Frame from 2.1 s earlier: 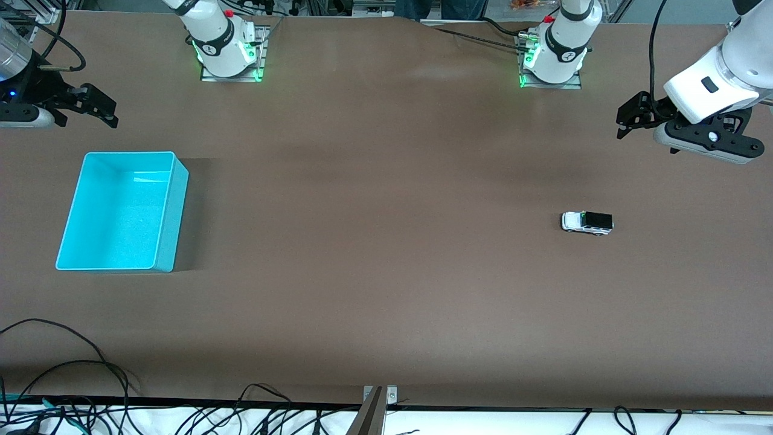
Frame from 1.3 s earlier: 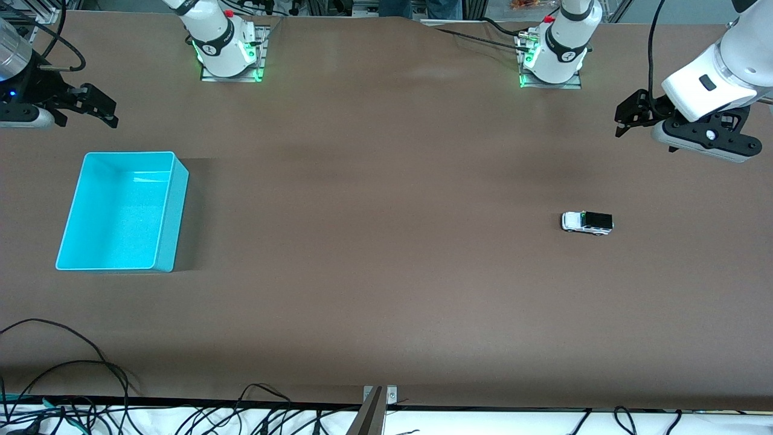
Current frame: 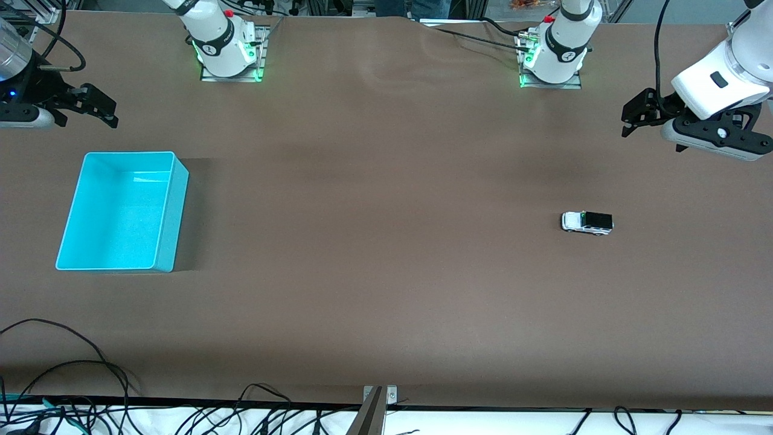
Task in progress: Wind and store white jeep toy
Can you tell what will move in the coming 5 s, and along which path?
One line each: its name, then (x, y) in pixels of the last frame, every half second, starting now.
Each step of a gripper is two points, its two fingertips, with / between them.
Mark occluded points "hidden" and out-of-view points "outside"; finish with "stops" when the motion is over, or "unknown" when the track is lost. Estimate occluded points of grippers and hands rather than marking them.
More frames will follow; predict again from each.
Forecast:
robot's left gripper: (626, 132)/(675, 146) (627, 132)/(677, 146) (623, 140)/(671, 153) (626, 139)/(669, 161) (639, 167)/(666, 199) (619, 193)/(630, 228) (608, 197)/(609, 230) (595, 206)/(592, 236) (598, 208)/(595, 238) (591, 208)/(587, 235) (590, 215)/(588, 231)

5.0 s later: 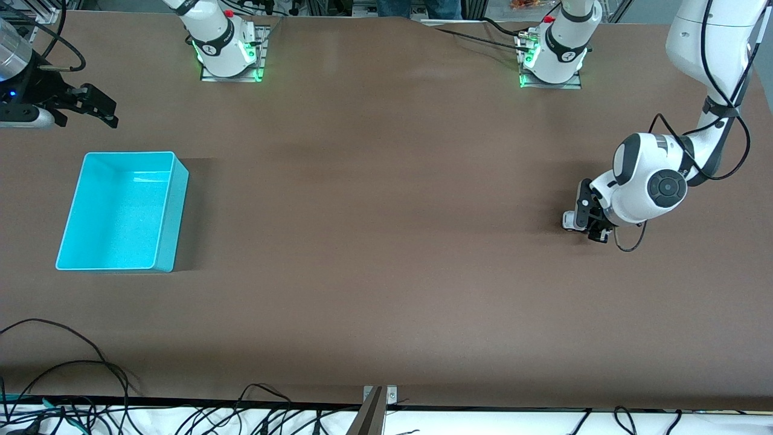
white toy jeep: (588, 221) (600, 221) (617, 219) (635, 216) (653, 212) (672, 208) (670, 205) (640, 204) (591, 203) (507, 201) (407, 201)
robot's left gripper: (590, 215)/(588, 231) (601, 213)/(600, 230) (620, 211)/(621, 228) (638, 207)/(639, 224) (656, 202)/(657, 218) (676, 200)/(677, 216) (686, 196)/(688, 215) (705, 189)/(707, 220) (698, 183)/(709, 215) (668, 178)/(686, 207) (635, 159)/(664, 185)

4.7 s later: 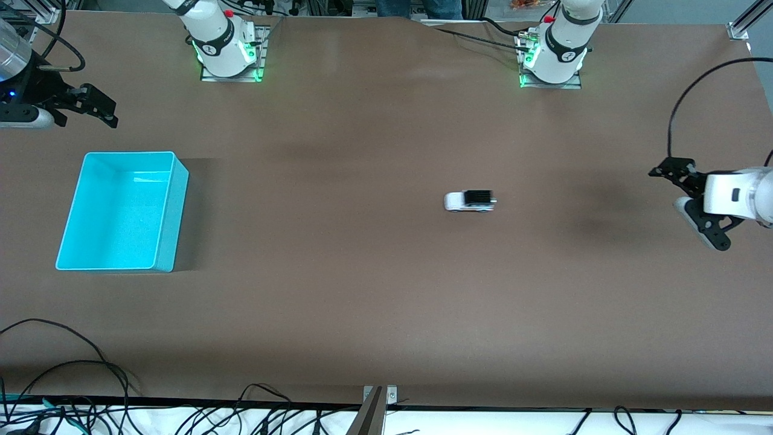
white toy jeep: (470, 201) (365, 201) (292, 202) (219, 204) (204, 204) (204, 204) (204, 204) (204, 204) (204, 204) (197, 208) (180, 212)
robot's left gripper: (653, 171)/(675, 199) (624, 153)/(656, 176) (591, 136)/(630, 153) (587, 140)/(630, 153) (593, 167)/(639, 174) (618, 168)/(664, 172) (617, 158)/(664, 162) (629, 160)/(676, 163) (653, 140)/(703, 142) (651, 144)/(702, 146) (648, 144)/(699, 147)
robot's right gripper: (67, 123)/(114, 124) (73, 124)/(119, 124) (78, 126)/(123, 123) (101, 145)/(141, 126) (134, 178)/(153, 143) (165, 203)/(172, 168) (187, 209)/(191, 177) (200, 219)/(201, 189) (204, 214)/(205, 196) (200, 216)/(201, 200) (179, 222)/(181, 204)

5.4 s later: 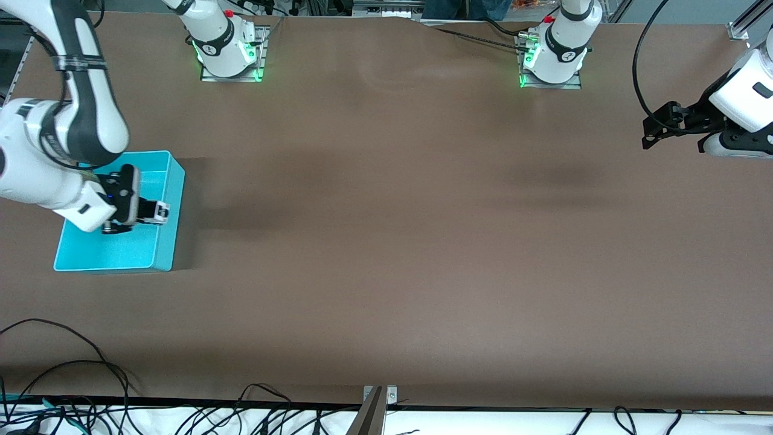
white toy jeep: (145, 211) (124, 193) (130, 189) (135, 186) stops
robot's right gripper: (139, 221)/(141, 202) (122, 204)/(122, 186) (129, 197)/(130, 181) (134, 195)/(135, 179) (136, 201)/(136, 175) (115, 213)/(115, 179) (93, 207)/(106, 170) (85, 180)/(118, 155) (67, 162)/(112, 157) (61, 146)/(109, 142) (68, 111)/(116, 108)

